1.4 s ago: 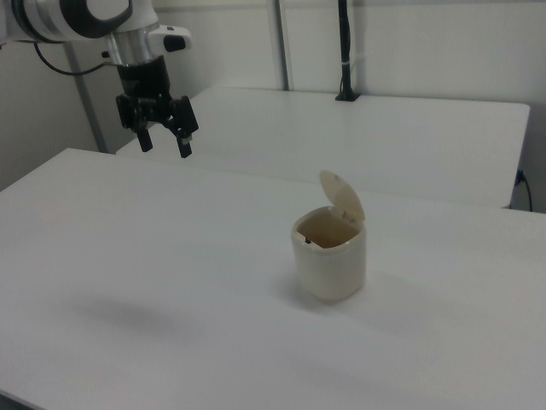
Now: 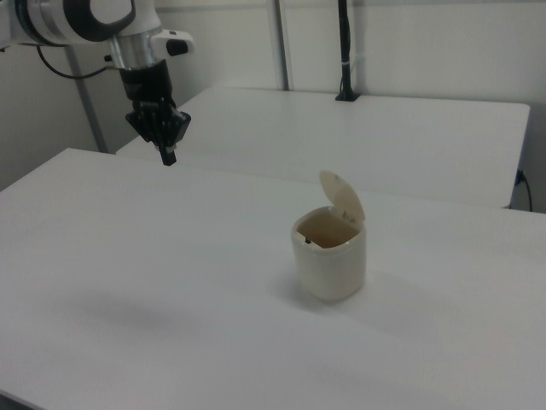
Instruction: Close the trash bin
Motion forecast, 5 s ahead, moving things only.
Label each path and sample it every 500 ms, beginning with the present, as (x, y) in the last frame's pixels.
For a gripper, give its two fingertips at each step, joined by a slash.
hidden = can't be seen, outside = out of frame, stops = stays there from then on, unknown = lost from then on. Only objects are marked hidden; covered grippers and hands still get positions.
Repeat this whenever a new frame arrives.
cream trash bin lid: (342, 196) (342, 196) (342, 196) (340, 199) (335, 206) (331, 218) (328, 227) stops
gripper: (171, 164)/(170, 164) (272, 156)/(271, 156) (340, 150)/(340, 150) (354, 165)/(354, 165) (343, 188)/(343, 188) (319, 225)/(319, 225) (318, 238)/(318, 238) (286, 210)/(286, 210) (185, 167)/(184, 166) (185, 163)/(164, 160) (202, 159)/(164, 157)

